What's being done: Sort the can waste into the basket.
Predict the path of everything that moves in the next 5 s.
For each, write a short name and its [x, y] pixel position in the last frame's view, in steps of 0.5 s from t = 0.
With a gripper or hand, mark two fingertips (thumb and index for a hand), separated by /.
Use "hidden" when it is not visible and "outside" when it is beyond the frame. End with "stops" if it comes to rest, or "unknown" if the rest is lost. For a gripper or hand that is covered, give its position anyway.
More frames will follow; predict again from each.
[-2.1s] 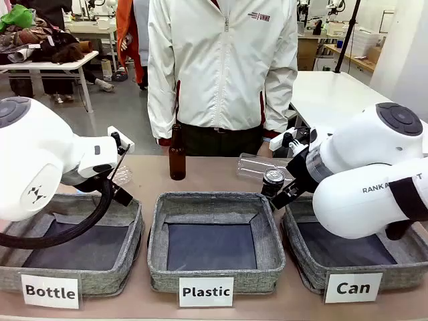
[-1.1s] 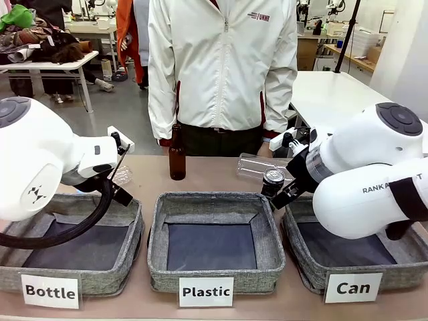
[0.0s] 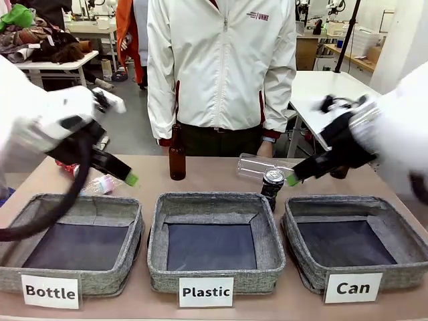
brown glass bottle: [344, 153] [344, 153] [344, 153] [344, 153] [337, 149] [297, 129] [237, 112] [205, 92] [148, 110] [89, 181] [85, 219]
hand on the left: [174, 163]/[169, 172] [174, 162]/[169, 171] [174, 162]/[169, 171] [173, 162]/[169, 171] [173, 161]/[168, 169] [180, 155]/[177, 163] [208, 129]/[208, 139] [201, 92]/[206, 111] [155, 109]/[146, 120] [109, 174]/[74, 178] [101, 207]/[66, 216]
hand on the right: [257, 159]/[261, 169] [258, 157]/[262, 167] [279, 153]/[288, 157] [330, 145]/[350, 137] [345, 146]/[366, 143] [299, 128]/[306, 133] [231, 108]/[225, 116] [219, 105]/[213, 115] [239, 134]/[237, 143] [255, 155]/[259, 164] [255, 153]/[259, 162]
robot's left gripper: [135, 183]/[112, 171] [2, 157]/[10, 163] outside outside stops
robot's right gripper: [314, 177]/[290, 183] outside outside outside outside [384, 176]/[361, 167] outside outside [419, 202]/[422, 199] [335, 187]/[328, 189] [308, 190]/[296, 197]

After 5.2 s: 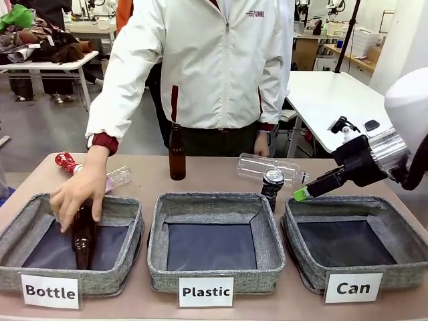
brown glass bottle: [84, 234] [68, 238] [53, 243] [55, 243] stops
crushed black can: [271, 191] [271, 191] [271, 191] [271, 191] [271, 191] [271, 191] [271, 191] [270, 190] [275, 187] [322, 184] [397, 197]
large clear plastic bottle: [272, 171] [272, 171] [272, 171] [272, 171] [272, 171] [272, 171] [272, 171] [272, 171] [272, 171] [271, 171] [261, 157]
grey fabric basket labelled Can: [358, 243] [358, 243] [358, 243] [358, 243] [358, 243] [358, 243] [358, 243] [358, 243] [361, 245] [375, 253] [376, 254]
hand on the left: [97, 220]/[64, 231] [137, 189]/[117, 199] [177, 157]/[171, 168] [173, 159]/[169, 168] [168, 162]/[164, 171] [167, 164]/[163, 172] [167, 164]/[163, 173] [173, 163]/[169, 172] [178, 159]/[174, 168] stops
hand on the right: [255, 152]/[259, 160] [261, 155]/[265, 164] [266, 157]/[270, 167] [254, 157]/[258, 167] [251, 156]/[255, 167] [251, 157]/[255, 167] [253, 158]/[257, 167] [257, 150]/[262, 158] [253, 139]/[259, 147] [255, 157]/[254, 172] [245, 143]/[255, 167]
robot's right gripper: [307, 191]/[295, 198] [306, 192]/[294, 199] [310, 189]/[302, 202] [306, 173]/[301, 190] [300, 175]/[297, 193] [288, 177]/[286, 195] [275, 180]/[274, 197] [262, 187]/[262, 193] [262, 189]/[262, 189] [314, 179]/[321, 191] [400, 185]/[418, 202]

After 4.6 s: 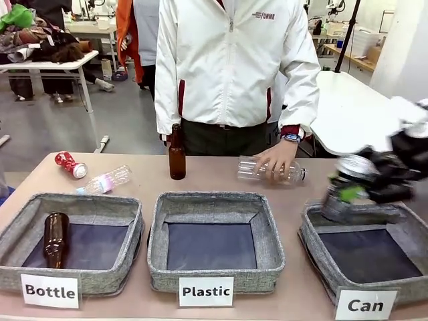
crushed black can: [346, 189] [410, 199] [406, 197] [403, 204] [400, 210] [397, 217] [382, 236] [366, 254] stops
large clear plastic bottle: [271, 171] [258, 154] [241, 148] [230, 183] [219, 217] [208, 252] stops
hand on the left: [179, 158]/[175, 167] [179, 159]/[175, 167] [176, 156]/[172, 166] [175, 156]/[171, 166] [174, 156]/[170, 166] [173, 156]/[169, 166] [171, 160]/[166, 169] [169, 164]/[164, 173] [166, 164]/[162, 173] [166, 165]/[162, 173] [175, 161]/[171, 170]
hand on the right: [254, 156]/[255, 173] [243, 140]/[255, 165] [249, 139]/[226, 156] [257, 144]/[225, 159] [264, 149]/[224, 162] [271, 154]/[223, 165] [261, 155]/[240, 165] [252, 156]/[256, 165] [251, 158]/[255, 168] [252, 160]/[256, 169] [259, 160]/[263, 169]
robot's right gripper: [337, 187]/[348, 201] [400, 186]/[418, 203] [390, 187]/[406, 204] [374, 196]/[381, 209] [387, 208]/[395, 222] [387, 211]/[397, 227] [385, 202]/[402, 229] [377, 187]/[389, 208] [375, 160]/[395, 154] [354, 148]/[370, 126] [359, 152]/[375, 131]

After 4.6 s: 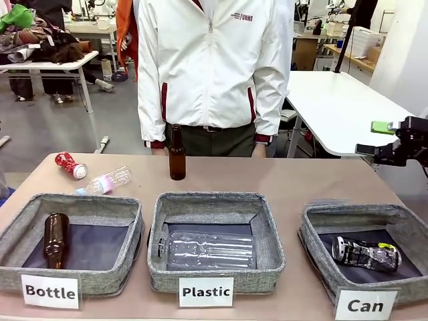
brown glass bottle: [177, 154] [177, 154] [177, 154] [177, 154] [180, 155] [171, 149] [128, 172] [104, 217] [105, 231] [111, 236] [115, 239]
hand on the left: [166, 165]/[162, 173] [178, 160]/[173, 169] [190, 155]/[184, 164] [192, 147]/[167, 159] [192, 151]/[177, 167] [169, 144]/[170, 162] [122, 164]/[131, 184] [117, 201]/[92, 221] [135, 193]/[110, 210] [157, 172]/[142, 185] [173, 157]/[167, 166]
hand on the right: [252, 160]/[256, 169] [261, 160]/[265, 170] [269, 160]/[273, 170] [272, 163]/[276, 173] [268, 163]/[272, 172] [264, 162]/[268, 171] [263, 161]/[267, 171] [263, 159]/[267, 168] [259, 159]/[263, 169] [254, 160]/[258, 170] [251, 161]/[255, 171]
robot's left gripper: outside outside outside outside [44, 168]/[25, 166] [43, 166]/[24, 167] [39, 151]/[25, 159] outside outside outside [32, 138]/[15, 146]

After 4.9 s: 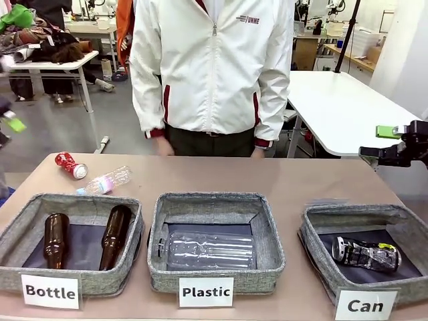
small plastic bottle with blue cap: [105, 183] [105, 183] [105, 183] [105, 183] [105, 183] [105, 183] [115, 176] [140, 160] [165, 144] [200, 152] [204, 172]
hand on the left: [174, 156]/[168, 165] [170, 160]/[165, 169] [166, 165]/[162, 174] [163, 170]/[158, 178] [150, 168]/[132, 173] [138, 167]/[105, 168] [136, 161]/[101, 164] [148, 149]/[131, 163] [161, 137]/[161, 163] [194, 143]/[195, 173] [197, 160]/[183, 187]
hand on the right: [251, 161]/[255, 171] [251, 161]/[255, 171] [251, 161]/[255, 171] [251, 161]/[255, 171] [255, 161]/[259, 171] [259, 162]/[263, 171] stops
robot's left gripper: [19, 131]/[6, 142] [53, 149]/[28, 150] [56, 149]/[30, 149] [61, 147]/[41, 142] [63, 146]/[68, 131] [38, 153]/[64, 141] [33, 152]/[59, 139] outside outside outside/[18, 131] [35, 148]/[66, 137]

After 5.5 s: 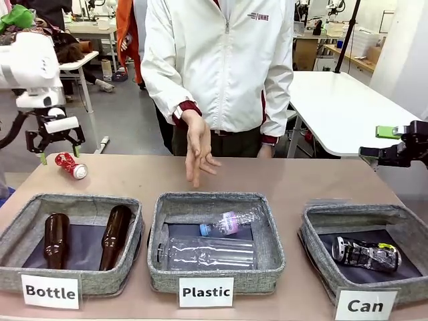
crushed red can: [71, 165] [76, 163] [73, 164] [70, 165] [69, 165] [63, 163] [37, 150] [1, 183] [6, 183] [35, 171] [200, 173]
hand on the left: [197, 156]/[190, 181] [200, 144]/[195, 150] [187, 151]/[182, 158] [174, 158]/[170, 167] [165, 167]/[161, 176] [165, 169]/[161, 178] [167, 170]/[162, 178] [176, 168]/[171, 177] [185, 164]/[181, 173] [190, 160]/[185, 170] [189, 161]/[185, 171]
hand on the right: [257, 159]/[261, 169] [254, 160]/[258, 169] [251, 160]/[255, 169] [248, 159]/[252, 169] [249, 161]/[253, 170] [250, 161]/[254, 170] [251, 159]/[255, 169] [257, 158]/[261, 167] [265, 160]/[270, 170] [272, 161]/[276, 171] [273, 161]/[277, 171]
robot's left gripper: [46, 165]/[76, 159] [59, 168]/[85, 161] [60, 170]/[86, 162] [67, 173]/[78, 170] [69, 172]/[76, 170] [65, 169]/[77, 165] [42, 140]/[54, 132] outside/[14, 182] outside/[19, 181] [44, 179]/[62, 166] [233, 157]/[241, 141]
robot's right gripper: [359, 152]/[375, 132] [359, 152]/[375, 132] [359, 152]/[375, 132] [359, 152]/[375, 132] [359, 152]/[375, 132] [359, 152]/[375, 132] [359, 152]/[376, 132] [359, 152]/[376, 132] [359, 152]/[376, 132] [363, 150]/[380, 129] outside

